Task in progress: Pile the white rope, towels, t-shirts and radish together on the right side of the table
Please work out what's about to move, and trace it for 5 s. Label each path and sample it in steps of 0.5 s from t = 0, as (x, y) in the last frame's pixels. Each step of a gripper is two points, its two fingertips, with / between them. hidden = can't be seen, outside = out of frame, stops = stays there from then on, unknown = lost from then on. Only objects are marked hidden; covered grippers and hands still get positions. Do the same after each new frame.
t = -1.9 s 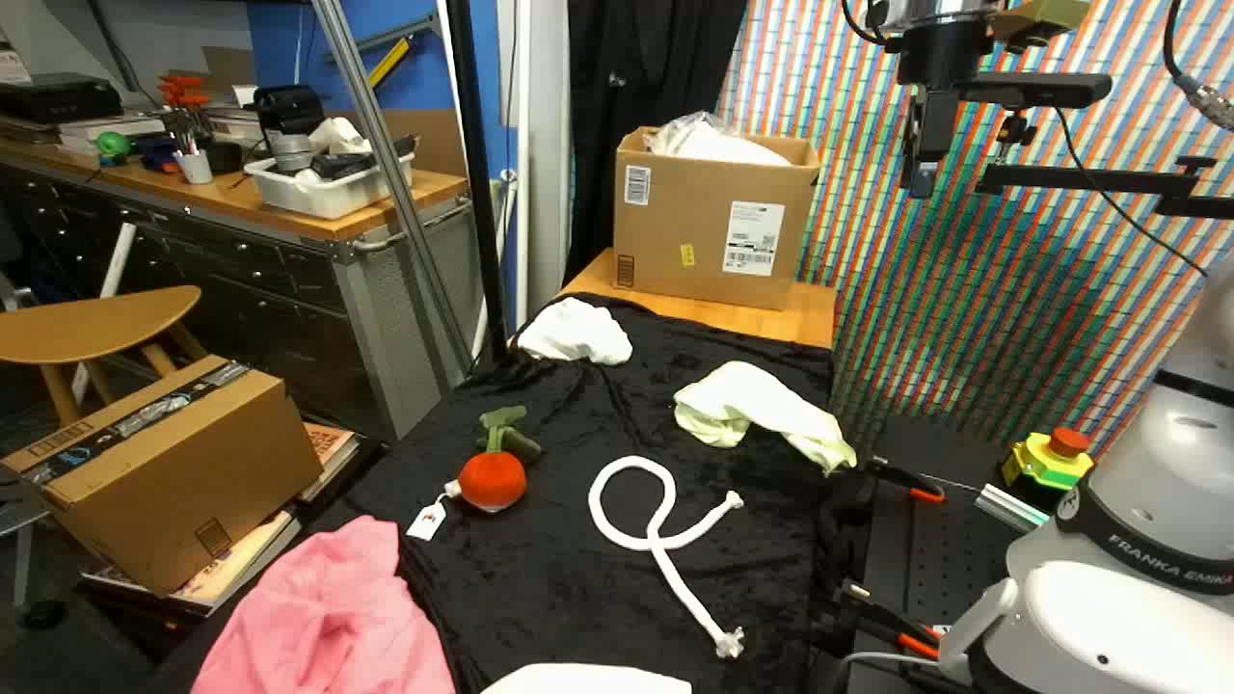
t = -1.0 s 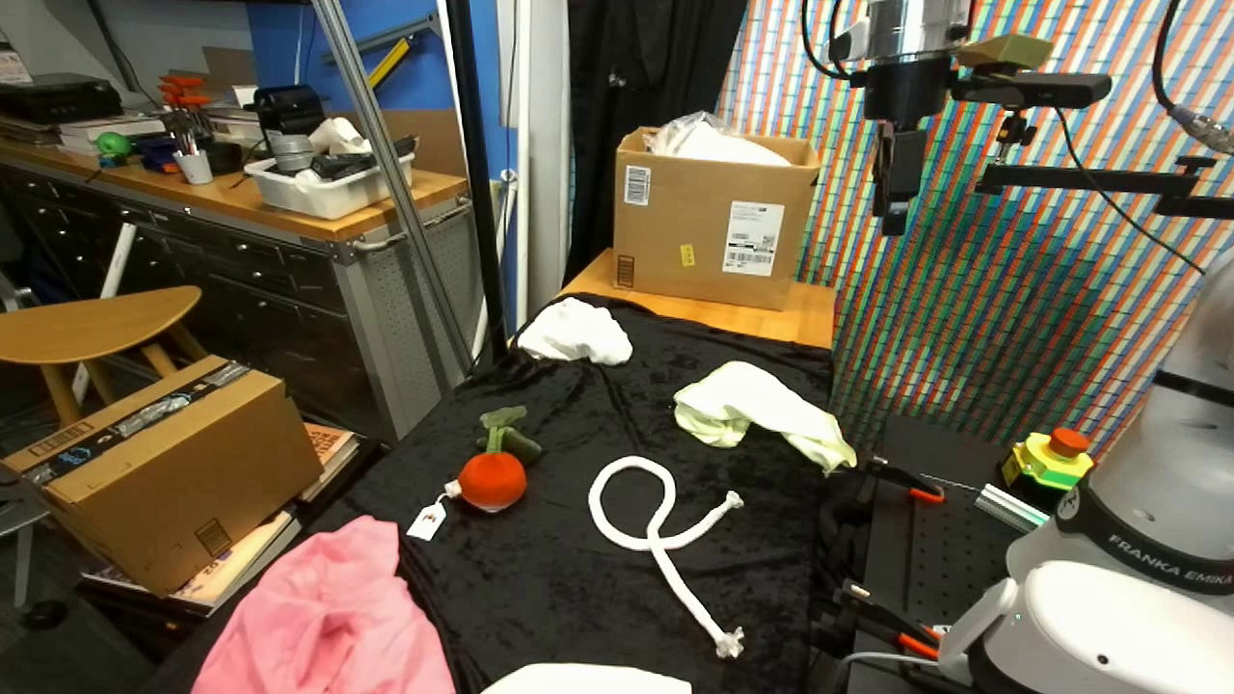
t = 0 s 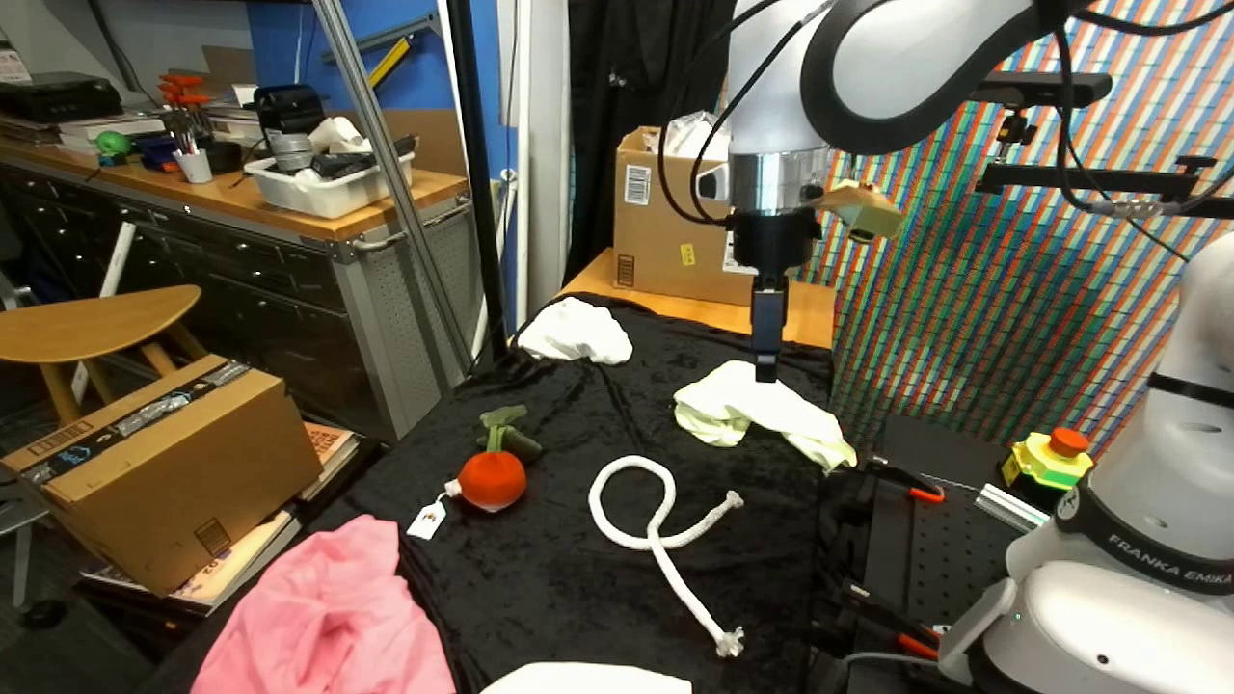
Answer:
white rope: (661, 536) (661, 536) (661, 536) (661, 536) (661, 536) (661, 536) (661, 536) (665, 531) (672, 520) (679, 509) (681, 509)
gripper: (767, 344)/(765, 380) (741, 399)/(735, 443) (716, 450)/(696, 500) (691, 495)/(658, 549) (683, 511)/(651, 570) (676, 515)/(644, 574) (674, 509)/(640, 566) (672, 503)/(636, 557) (671, 490)/(636, 535) (660, 495)/(645, 514) (655, 500)/(649, 508)

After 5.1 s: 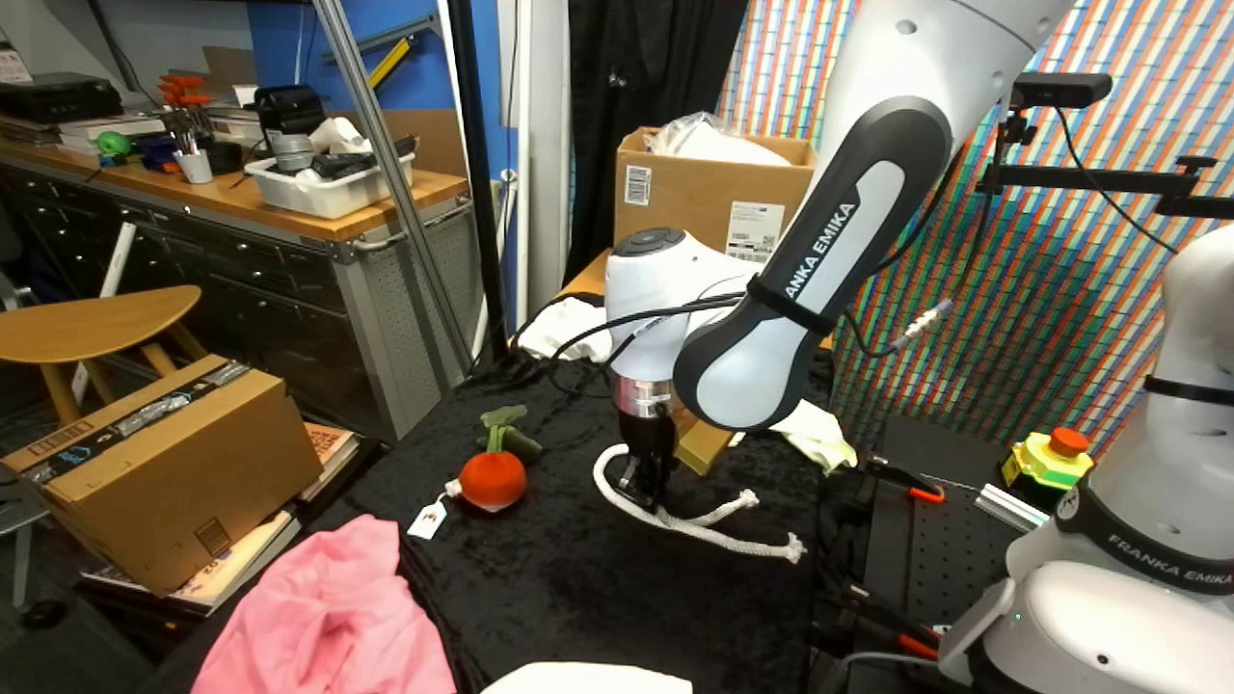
white rope: (681, 509) (684, 511) (688, 513) (693, 511) (701, 506) (694, 472) (697, 434) (718, 407) (727, 414) (727, 438) (727, 438)
gripper: (655, 500)/(649, 508) (666, 505)/(661, 512) (679, 503)/(665, 525) (682, 510)/(675, 521) (694, 510)/(690, 517) (697, 437)/(692, 444) (703, 363)/(696, 369) (730, 315)/(723, 319) (747, 317)/(737, 323) (753, 316)/(720, 336) (730, 288)/(684, 316)

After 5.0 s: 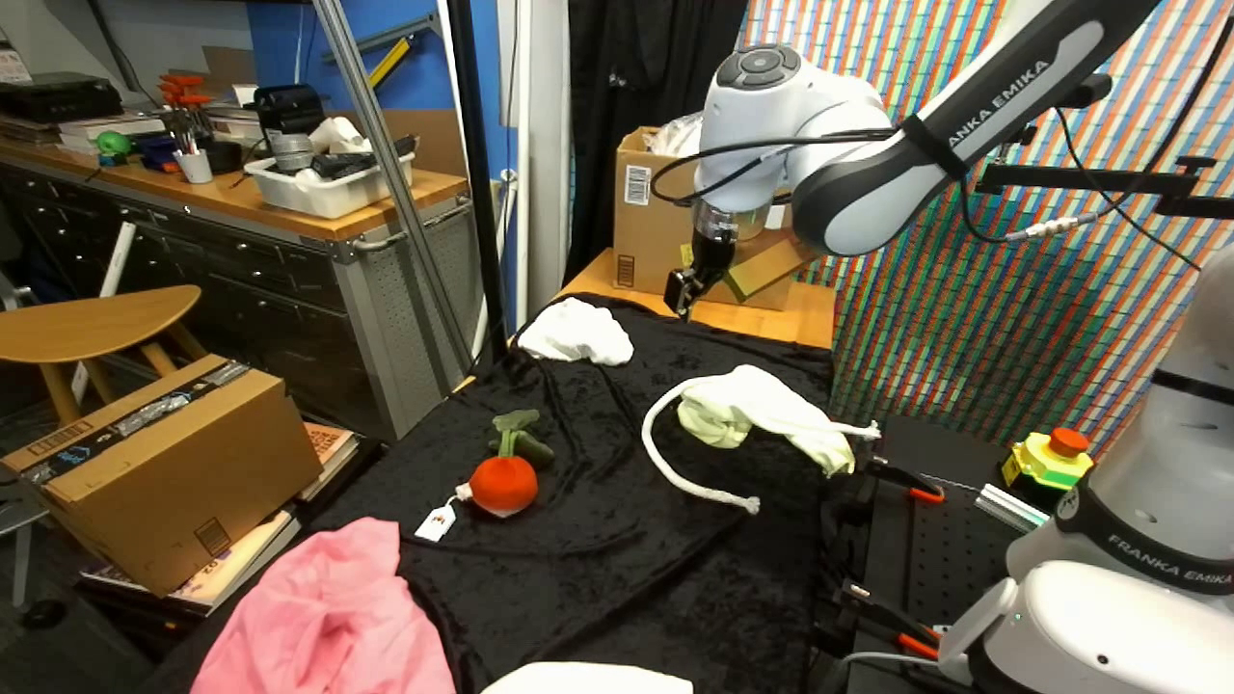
gripper: (730, 288)/(684, 316) (679, 284)/(644, 314) (667, 217)/(645, 241) (658, 191)/(643, 209) (634, 216)/(617, 235) (626, 249)/(607, 268) (625, 273)/(604, 294) (622, 292)/(601, 313) (613, 312)/(591, 333) stops

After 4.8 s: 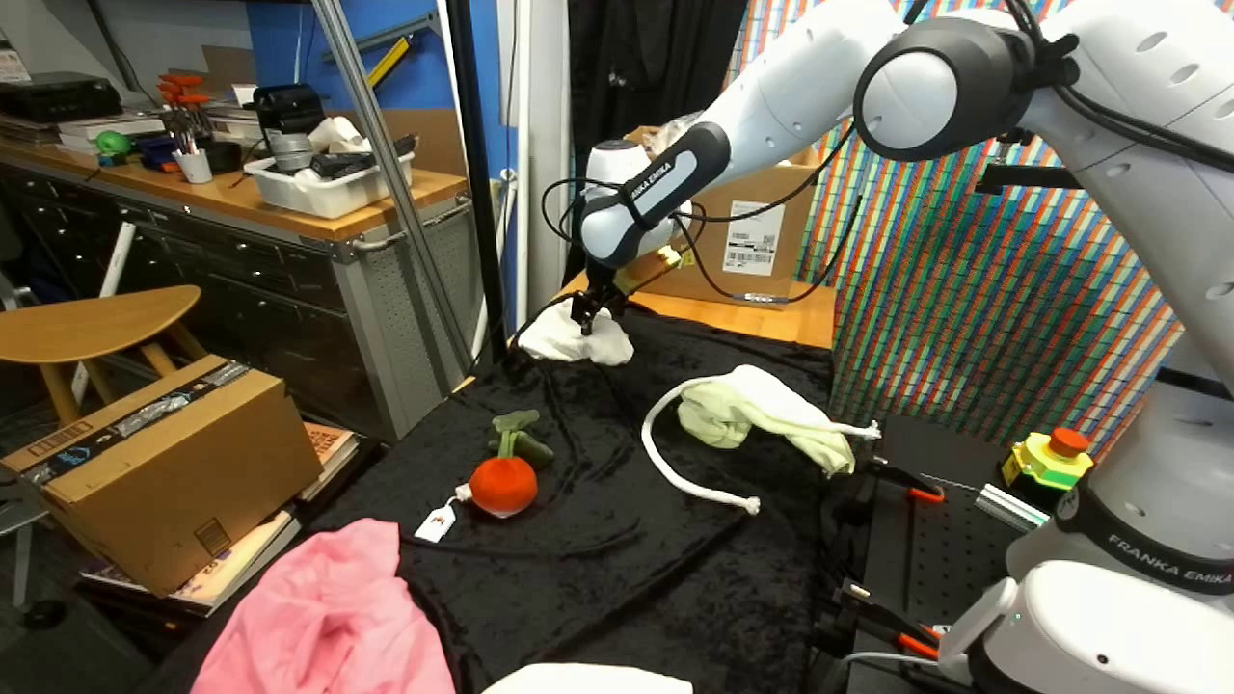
white towel: (575, 334) (576, 335) (579, 337) (596, 328) (646, 307) (707, 303) (738, 338) (741, 409) (740, 449) stops
gripper: (618, 315)/(589, 334) (610, 324)/(590, 337) (602, 333)/(599, 335) (608, 314)/(606, 316) (654, 268)/(654, 269) (727, 252)/(727, 253) (752, 287)/(754, 289) (747, 294)/(761, 305) (727, 281)/(752, 303) (682, 313)/(710, 344) (644, 389)/(677, 436)

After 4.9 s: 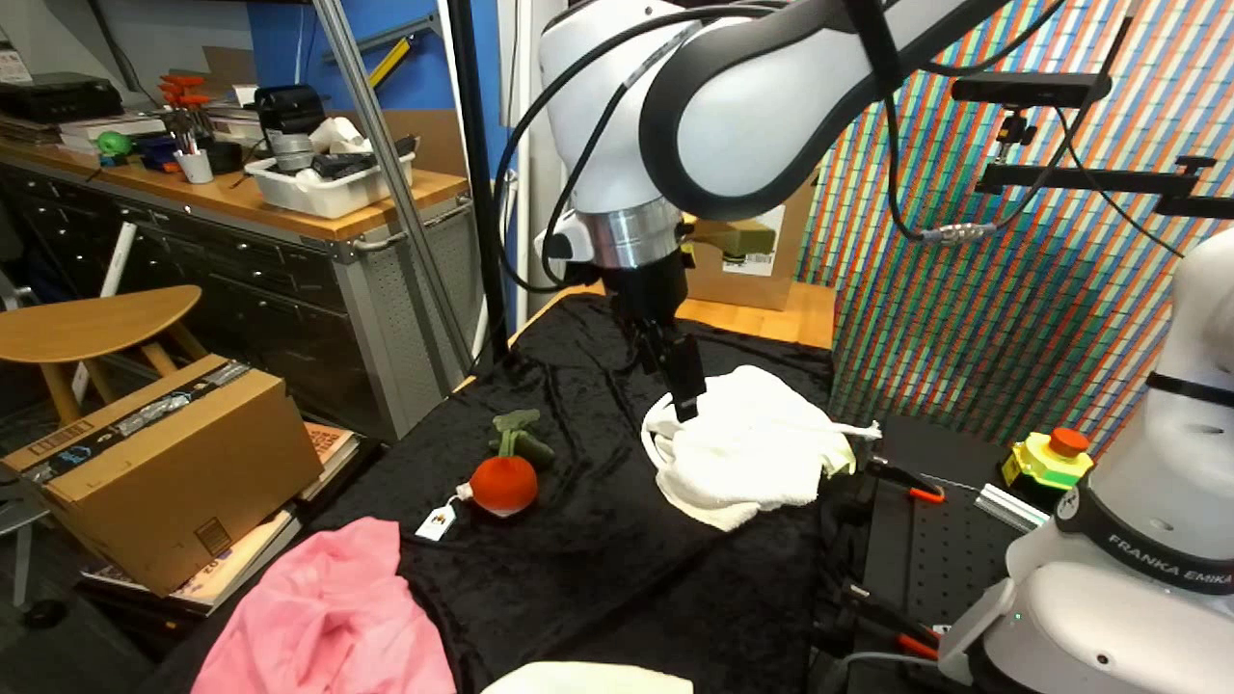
gripper: (653, 369)/(686, 412) (606, 440)/(638, 500) (539, 481)/(571, 554) (482, 491)/(504, 569) (424, 525)/(439, 618) (366, 589)/outside (326, 600)/outside (321, 579)/(284, 686) (343, 596)/outside (363, 605)/outside (358, 606)/outside

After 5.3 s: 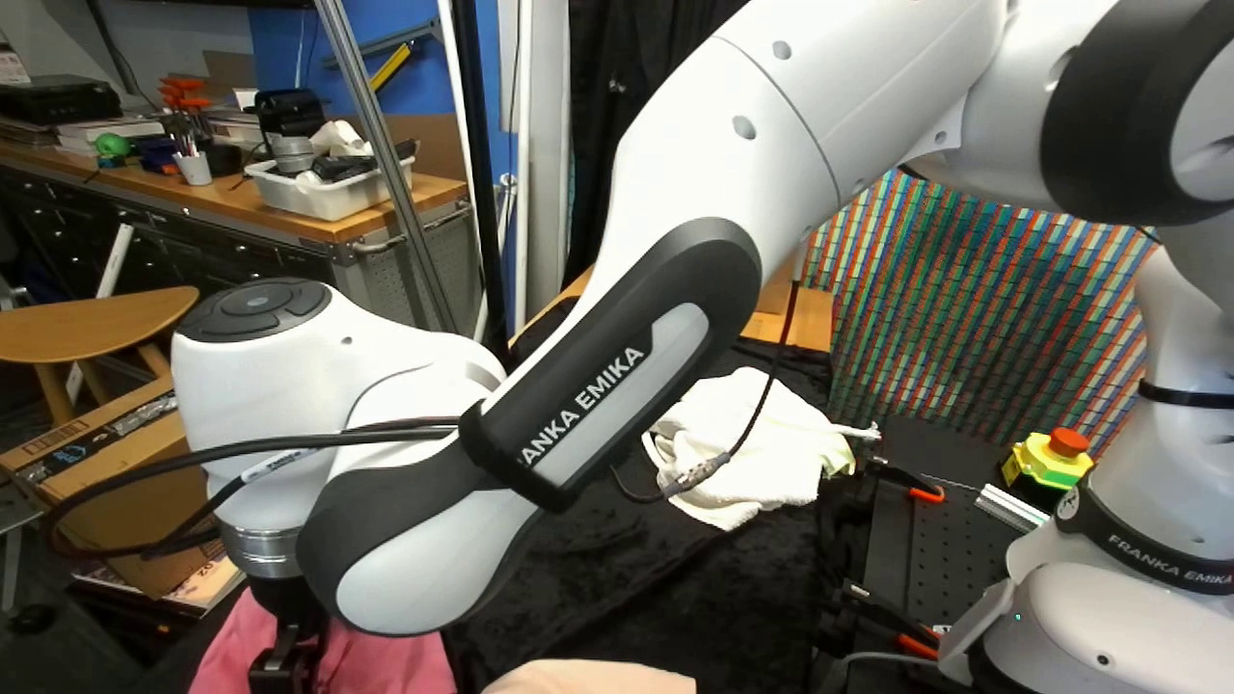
pink cloth: (326, 627) (326, 627) (326, 627) (326, 627) (327, 629) (332, 632) (337, 623) (367, 578) (446, 508) (552, 453) (659, 398)
gripper: (344, 599)/outside (332, 579)/(291, 674) (330, 577)/(289, 670) (325, 612)/(294, 688) (341, 644)/(335, 663) (367, 642)/(363, 653) (371, 571)/(367, 580) (440, 479)/(434, 488) (539, 386)/(533, 391) (642, 279)/(636, 283) (739, 206)/(732, 208)

